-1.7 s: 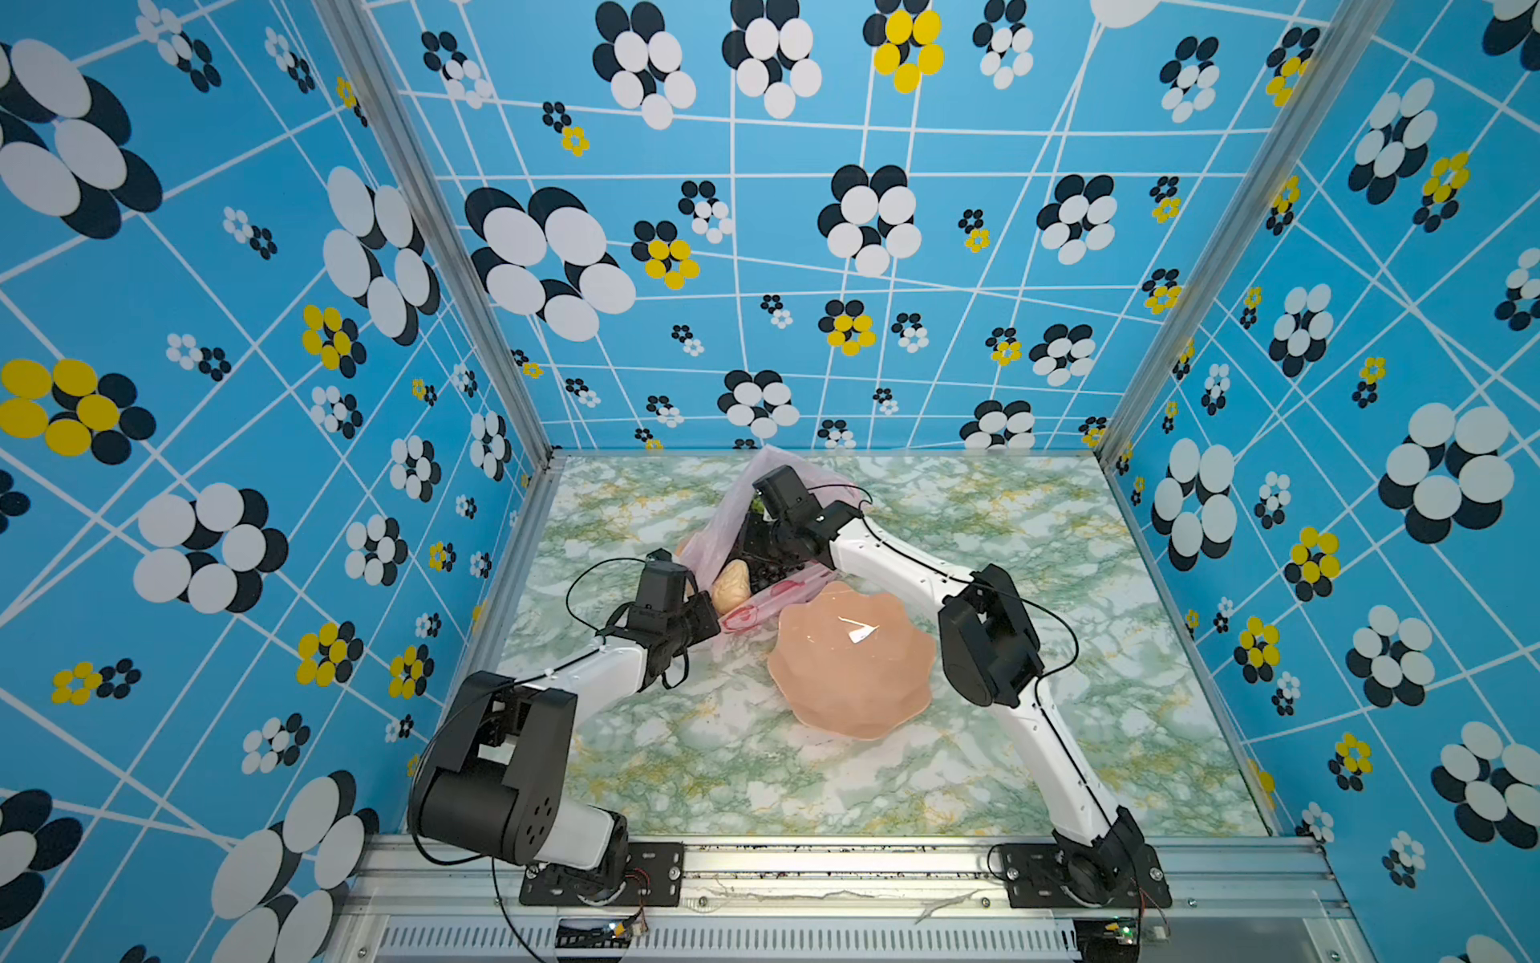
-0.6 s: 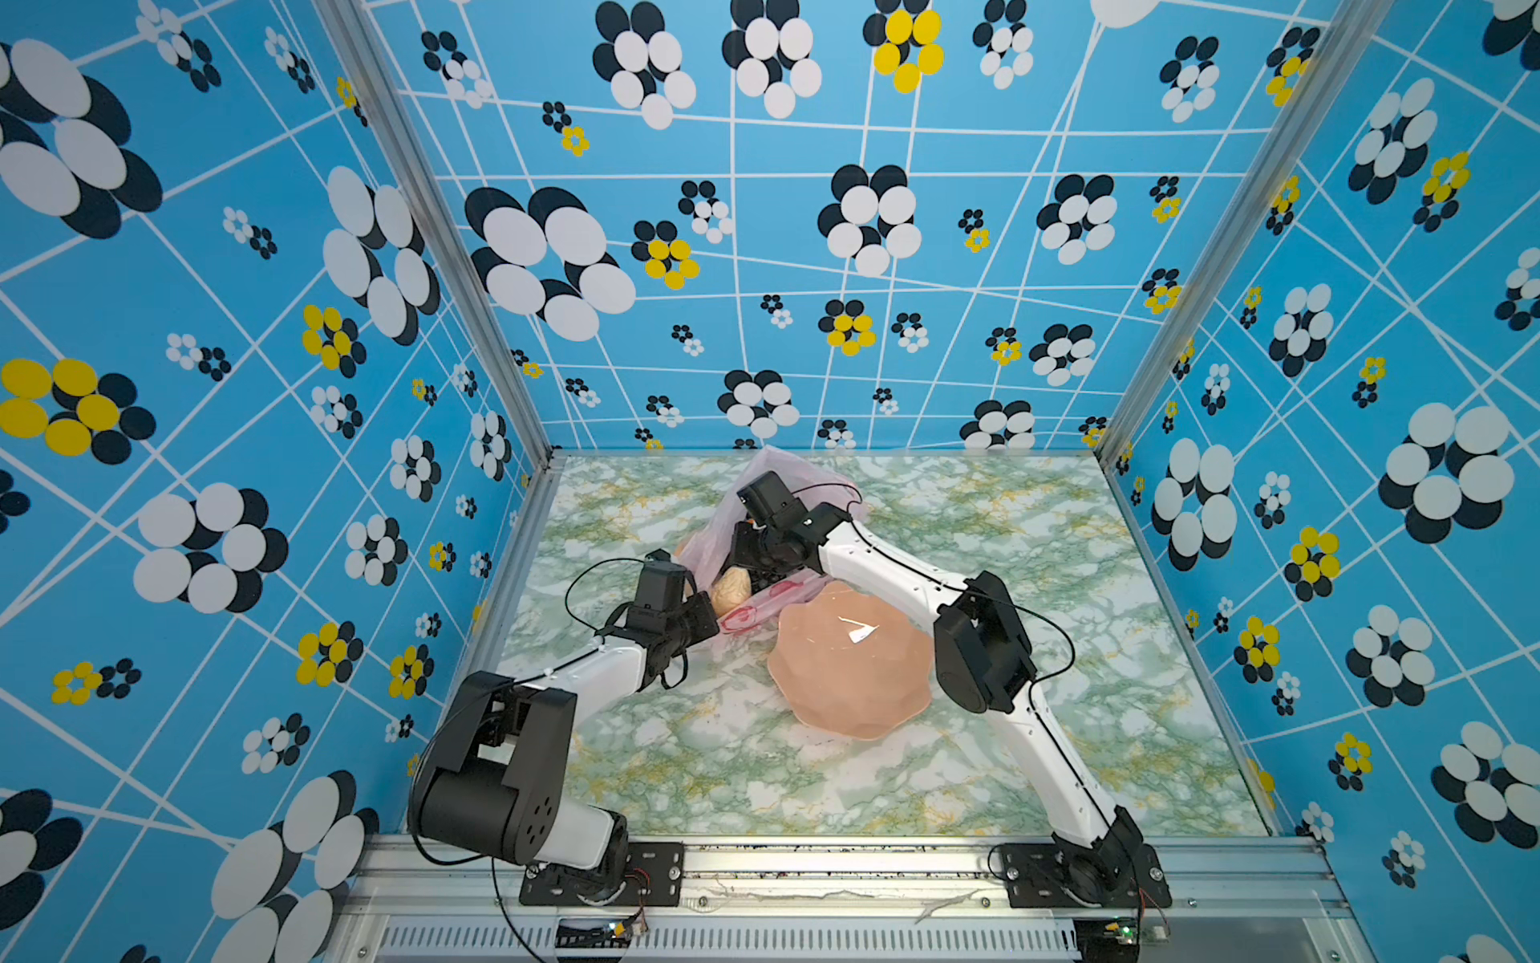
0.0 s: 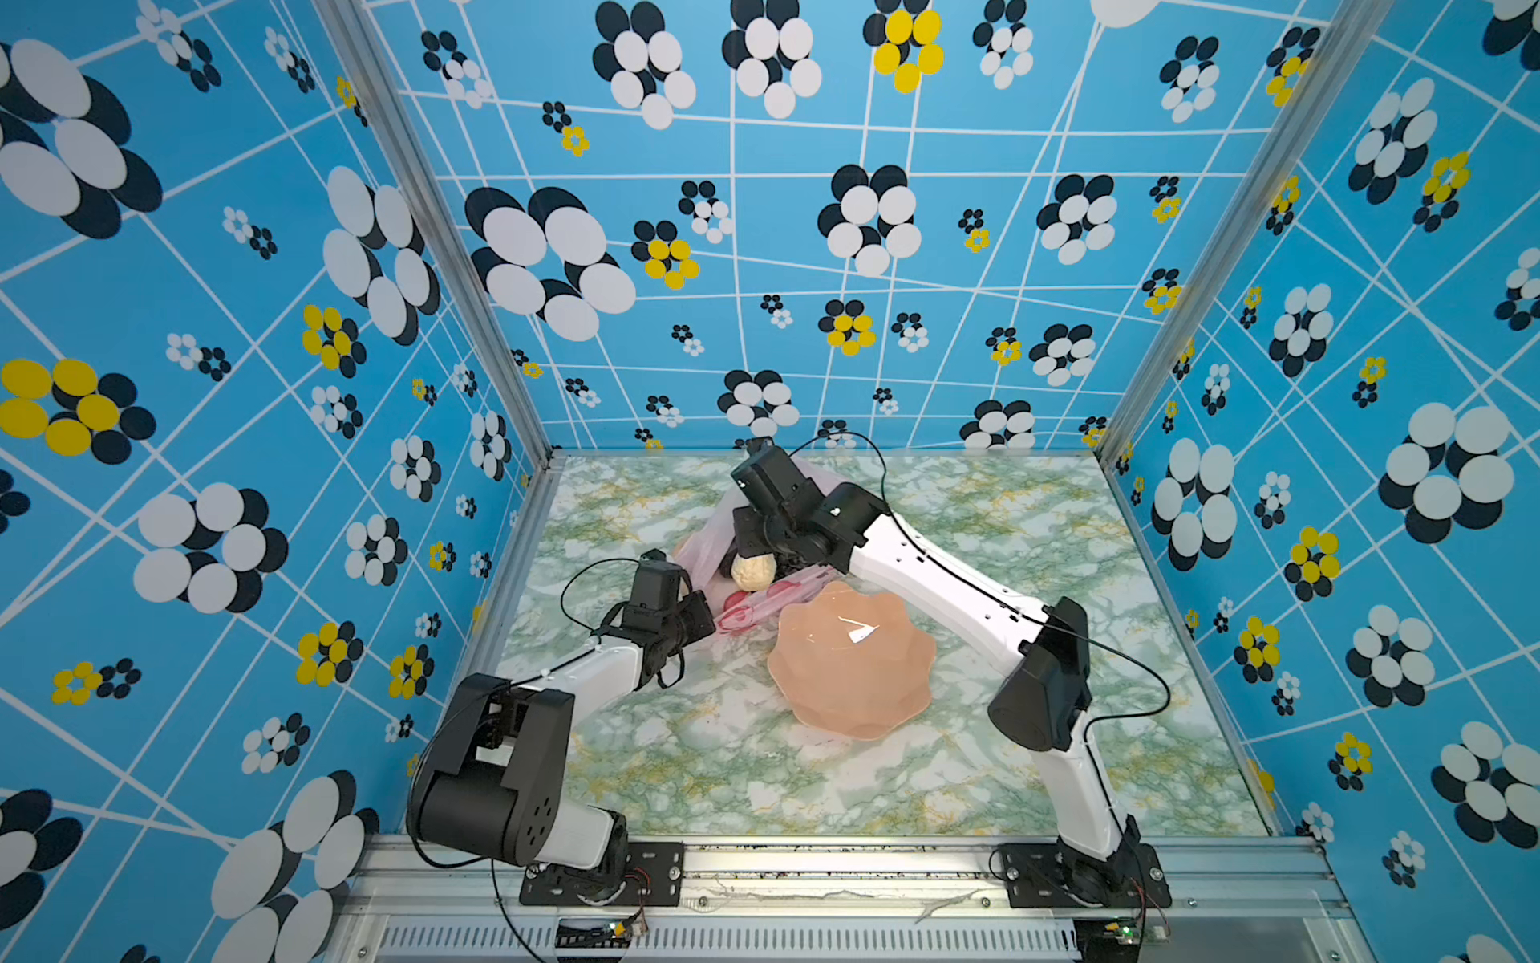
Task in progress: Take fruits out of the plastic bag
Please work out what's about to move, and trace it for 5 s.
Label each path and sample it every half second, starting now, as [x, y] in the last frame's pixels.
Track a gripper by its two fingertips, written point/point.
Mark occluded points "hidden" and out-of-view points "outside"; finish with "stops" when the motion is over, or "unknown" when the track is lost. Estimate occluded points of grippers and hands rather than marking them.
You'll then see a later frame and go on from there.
beige pear: [753, 566] [807, 606] [848, 639] stops
right gripper: [734, 554]/[777, 568] [787, 599]/[828, 611] [829, 636]/[868, 646] [824, 637]/[866, 651] [820, 627]/[867, 648] [781, 599]/[825, 625] [742, 570]/[782, 602] [725, 559]/[761, 590] [722, 560]/[755, 587] stops

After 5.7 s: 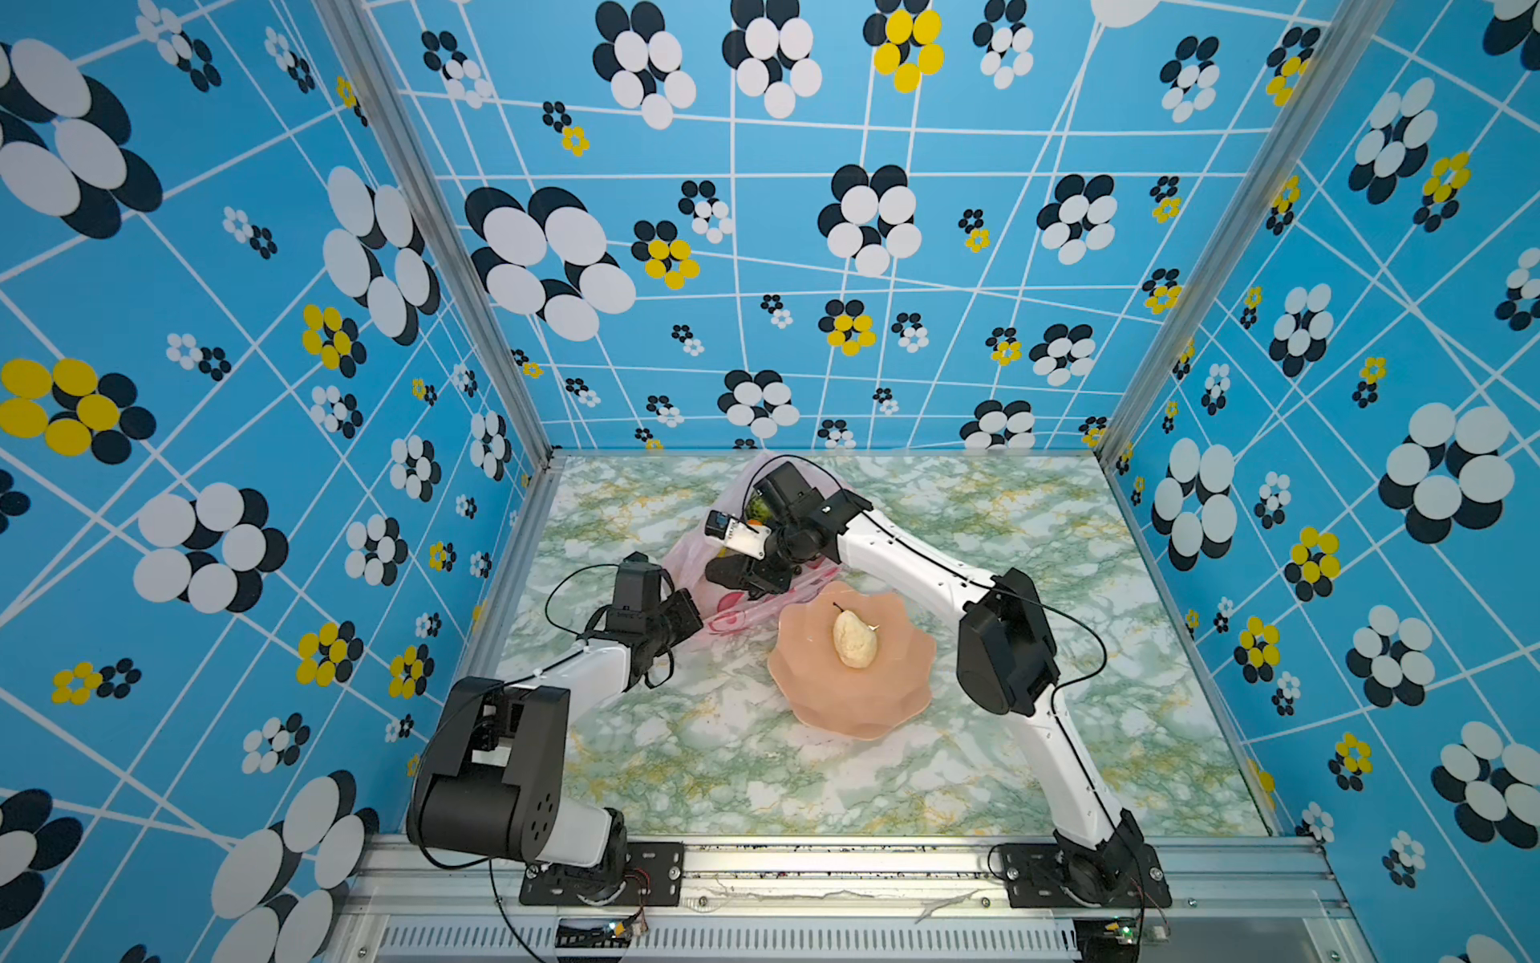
pink plastic bag: [765, 547] [765, 547] [765, 547] [765, 547] [765, 547] [765, 547] [765, 547] [765, 547] [756, 558] [738, 580] [730, 589]
black avocado: [729, 571] [761, 559] [804, 583] [830, 632] [840, 671] stops
yellow lemon: hidden [719, 556] [719, 556] [719, 556] [719, 556] [719, 556] [719, 556] [719, 556] [710, 572] [690, 599] [684, 604]
bumpy green custard apple: [763, 503] [763, 503] [763, 503] [763, 503] [763, 503] [763, 503] [763, 503] [763, 503] [753, 515] [732, 537] [725, 544]
dark green fruit: hidden [739, 522] [739, 522] [739, 522] [739, 522] [739, 522] [739, 522] [739, 522] [729, 536] [707, 560] [699, 570]
small orange: [751, 534] [751, 534] [751, 534] [751, 534] [751, 534] [751, 534] [751, 534] [751, 534] [743, 546] [726, 570] [720, 577]
dark grape bunch: hidden [780, 554] [780, 554] [780, 554] [780, 554] [780, 554] [780, 554] [780, 554] [776, 561] [761, 581] hidden
left gripper: [679, 592]/[686, 599] [679, 592]/[686, 599] [679, 592]/[686, 599] [679, 593]/[686, 600] [679, 594]/[686, 602] [679, 595]/[686, 602] [679, 595]/[686, 602] [679, 595]/[686, 602] [671, 612]/[678, 619] [659, 643]/[667, 651] [649, 648]/[656, 655]
right gripper: [715, 563]/[746, 592] [749, 550]/[776, 581] [792, 571]/[817, 605] [818, 620]/[844, 654] [828, 659]/[855, 693] [826, 661]/[853, 699] [823, 660]/[854, 704] [825, 662]/[856, 707] [821, 643]/[855, 683] [782, 619]/[812, 655] [719, 602]/[745, 635]

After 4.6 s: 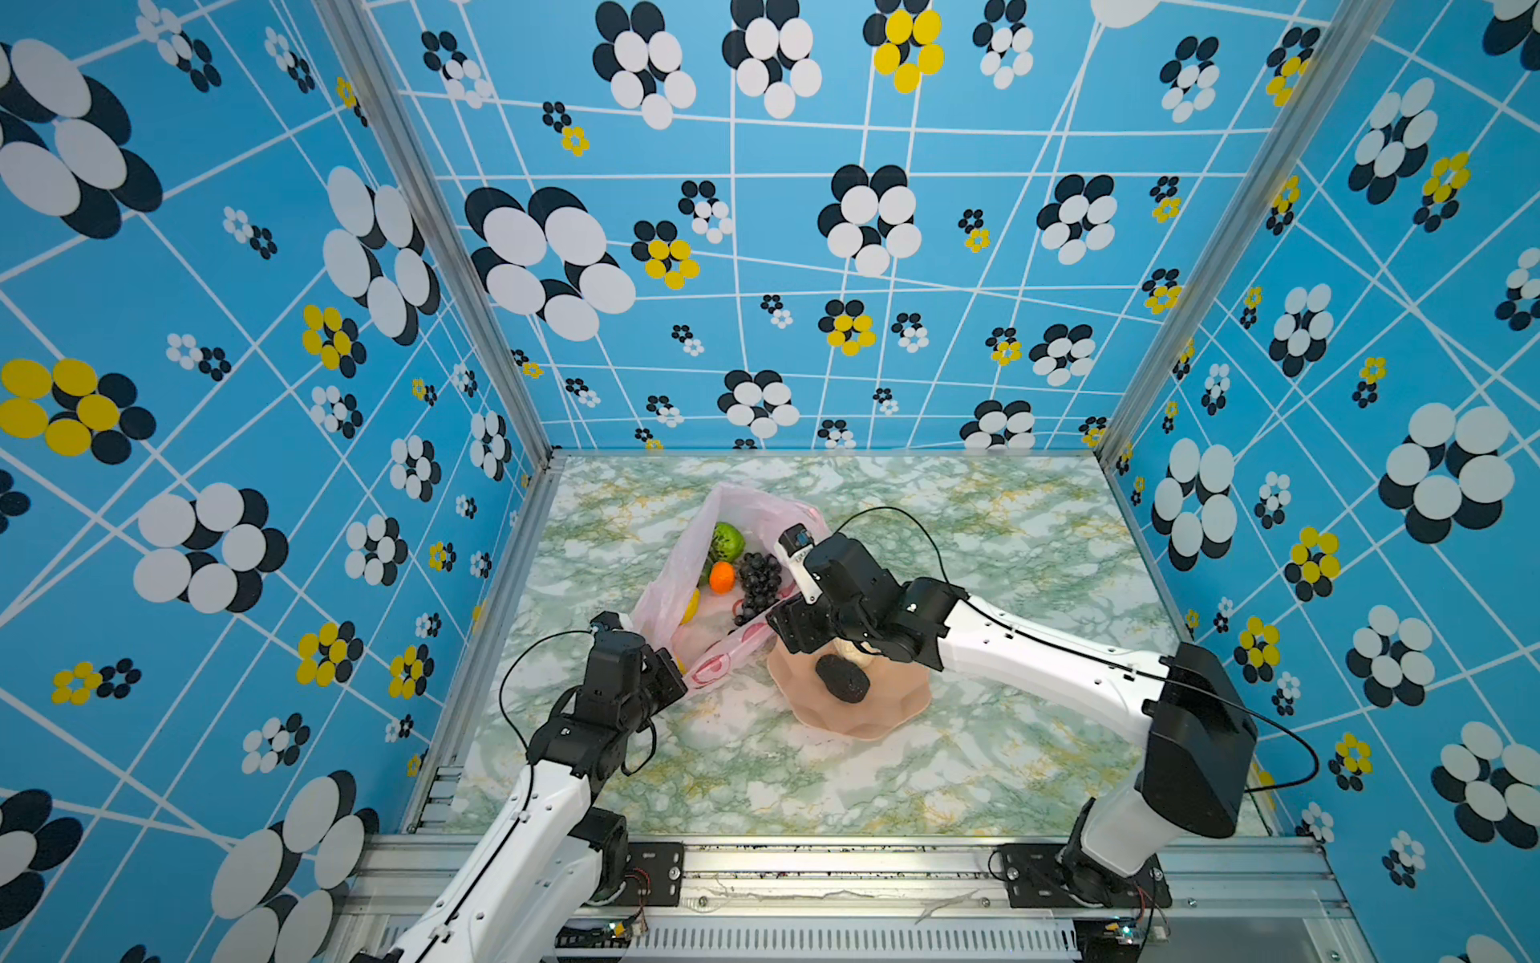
yellow lemon: [686, 604] [683, 604] [683, 604] hidden hidden hidden [703, 597] [713, 587] [738, 579] [794, 609] [850, 639]
left gripper: [657, 650]/[664, 657] [647, 648]/[654, 655] [647, 645]/[654, 652] [647, 643]/[654, 650] [647, 641]/[654, 648] [649, 638]/[657, 645] [653, 635]/[660, 642] [658, 627]/[665, 634] [662, 618]/[669, 625] stops
right gripper: [772, 614]/[801, 650] [705, 599]/[731, 631] [674, 602]/[698, 633] [671, 601]/[694, 630] [668, 600]/[690, 627] [674, 601]/[697, 628] [686, 603]/[711, 632] [701, 595]/[729, 625] [726, 589]/[757, 620] [781, 621]/[812, 652] [836, 653]/[867, 685]

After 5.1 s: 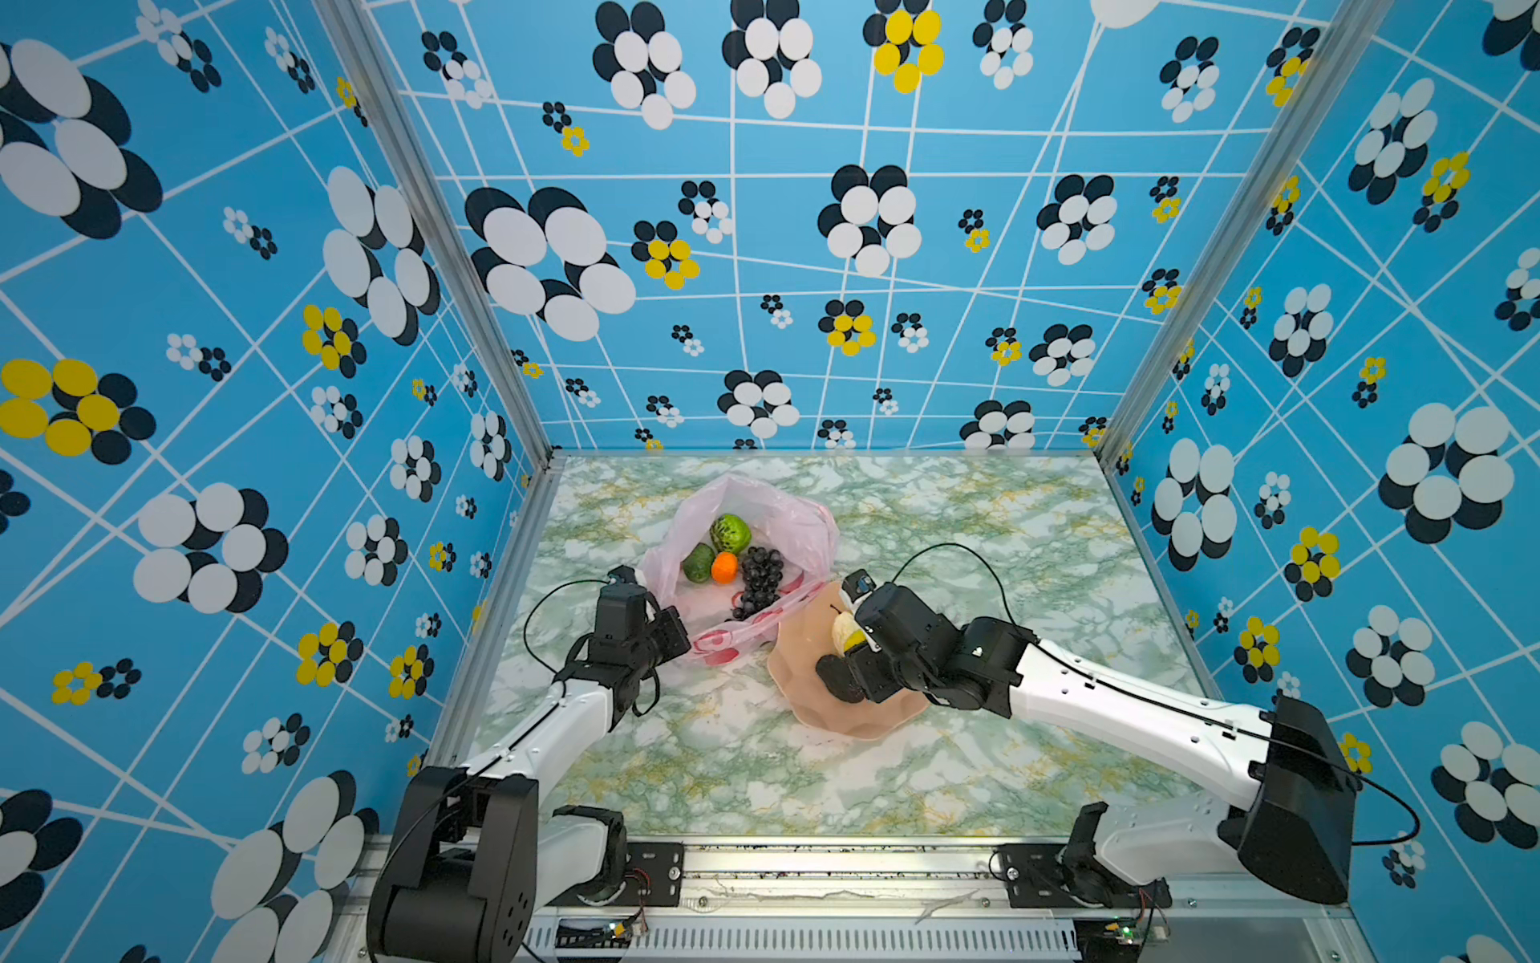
yellow lemon: [861, 645] hidden hidden hidden hidden [883, 672] stops
right gripper: [847, 660]/[878, 691] [853, 666]/[883, 698] [860, 672]/[888, 705] [866, 679]/[893, 713] [861, 668]/[893, 704] [857, 657]/[893, 696] [824, 618]/[853, 656] [772, 577]/[797, 617] [730, 561]/[757, 600] [712, 547]/[741, 579] [709, 533]/[739, 561]

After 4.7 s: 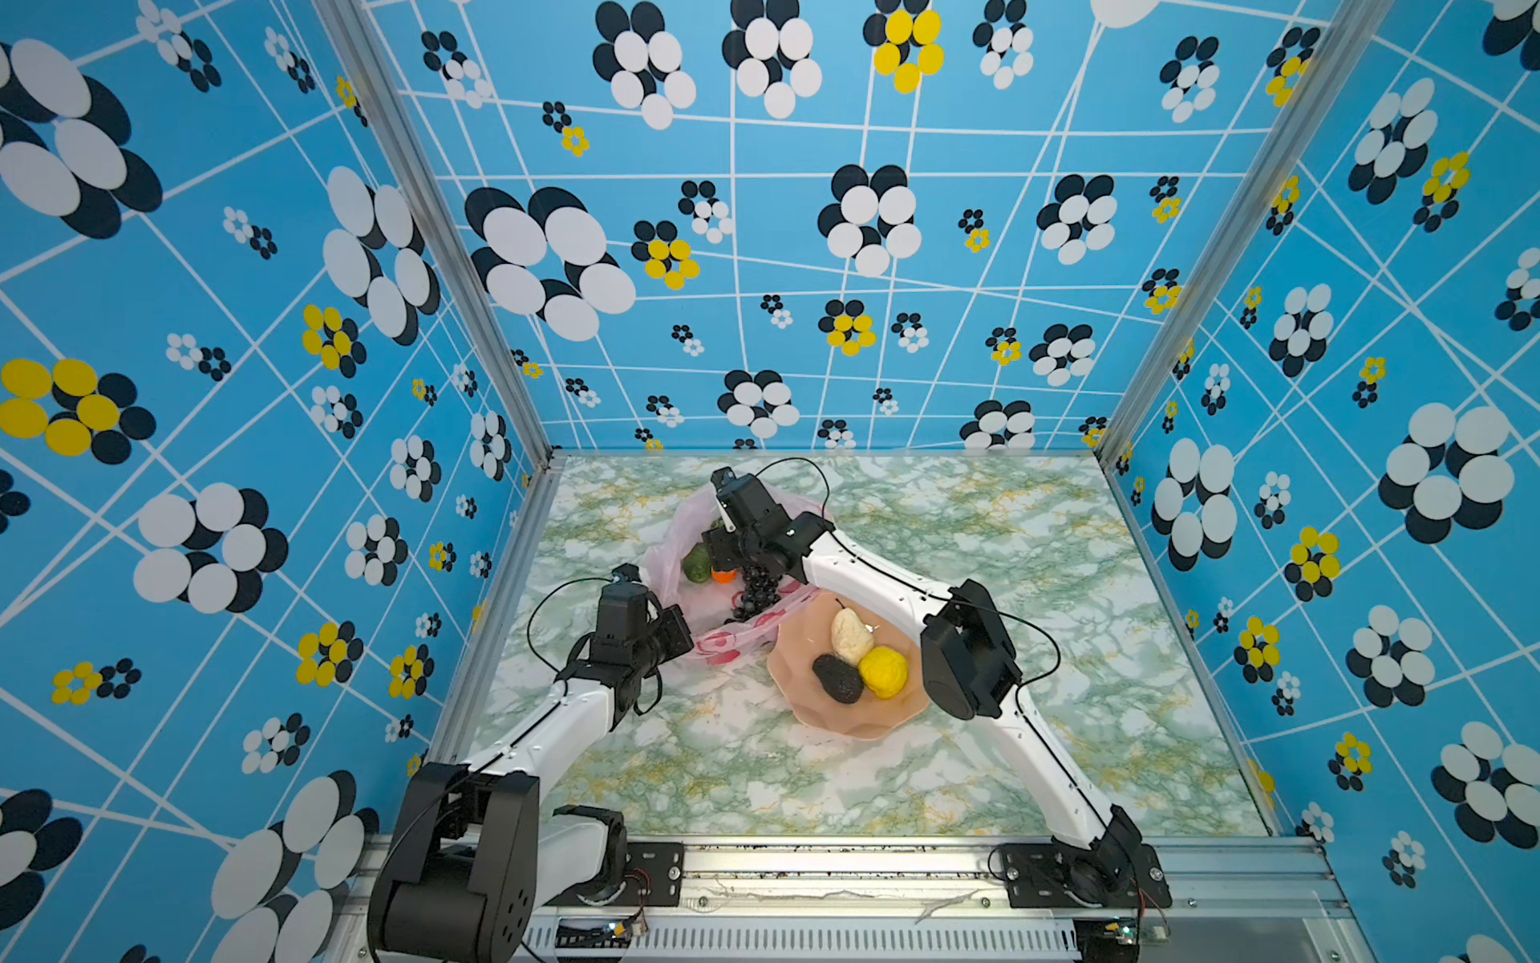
bumpy green custard apple: [729, 534] [729, 534] [731, 534] [731, 534] [730, 541] [742, 556] [783, 592] [796, 629] [796, 638] [800, 640] [811, 648]
right gripper: [707, 537]/[736, 566] [710, 530]/[741, 559] [717, 525]/[744, 554] [719, 525]/[746, 554] [718, 532]/[744, 561] [736, 545]/[758, 578] [786, 580]/[804, 620] [799, 615]/[816, 654] [793, 621]/[810, 660] [794, 623]/[810, 662] [804, 633]/[821, 670]

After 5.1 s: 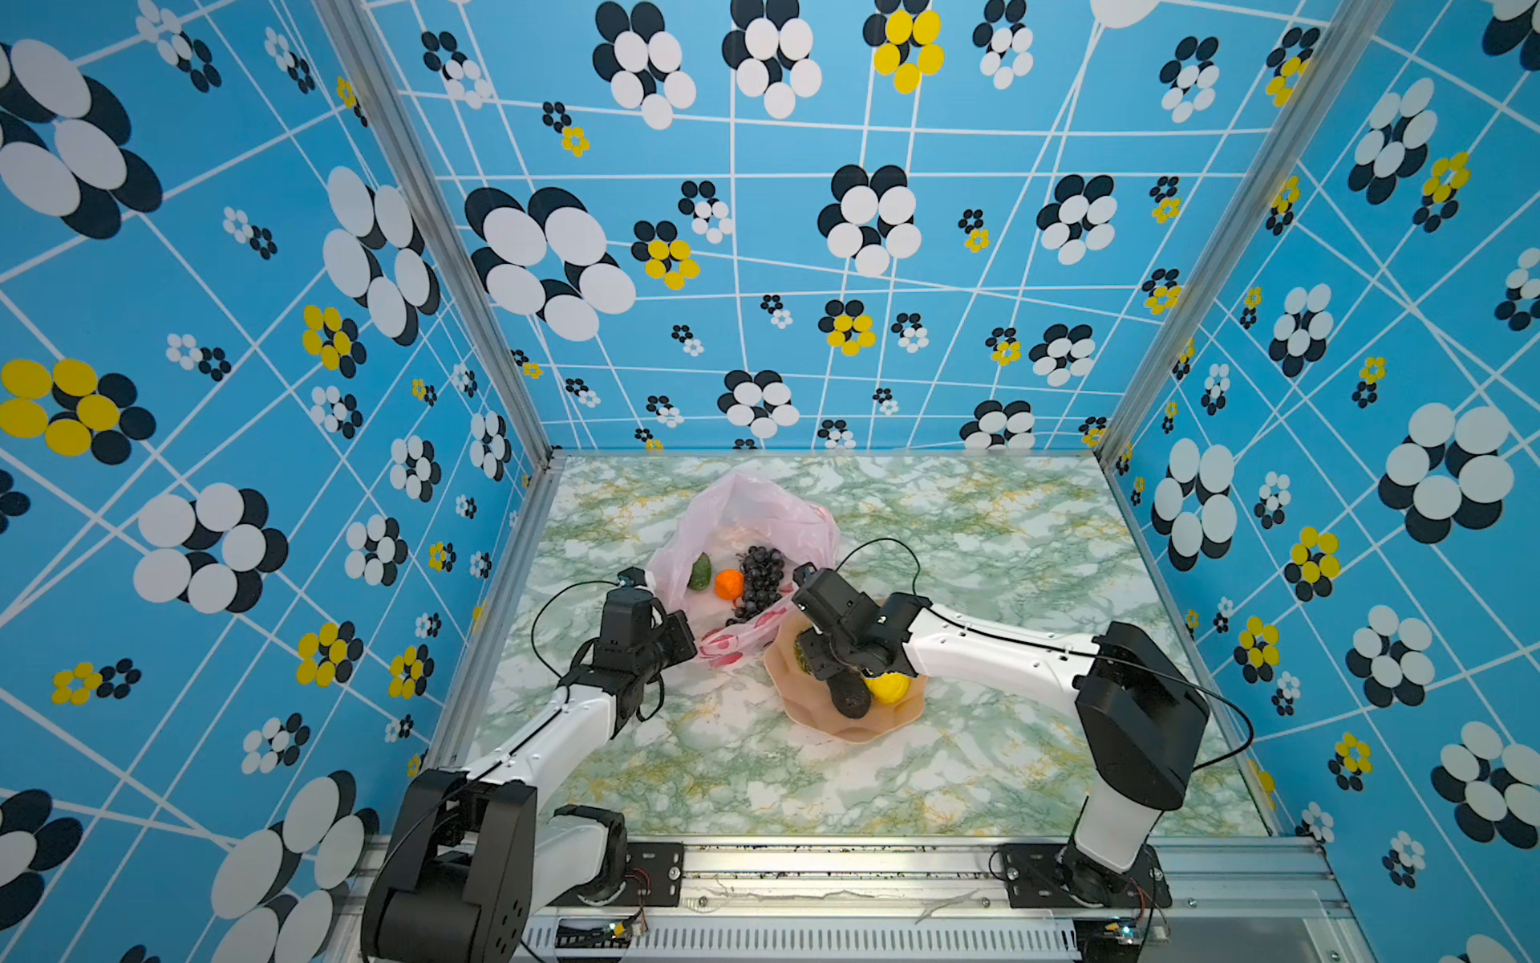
dark green fruit: [698, 571] [698, 571] [698, 571] [696, 573] [694, 576] [693, 579] [693, 582] [693, 584] [694, 584] [700, 578] [727, 584]
left gripper: [671, 614]/[679, 621] [671, 614]/[679, 621] [667, 590]/[689, 599] [678, 564]/[702, 585] [663, 572]/[683, 591] [640, 589]/[655, 602] stops
right gripper: [806, 636]/[823, 672] [806, 636]/[828, 679] [796, 618]/[824, 659] [761, 581]/[786, 622] [723, 570]/[745, 608] [686, 566]/[706, 601] [679, 568]/[699, 601] [680, 571]/[699, 603] [682, 572]/[702, 604] [688, 568]/[711, 602] [717, 574]/[742, 613]

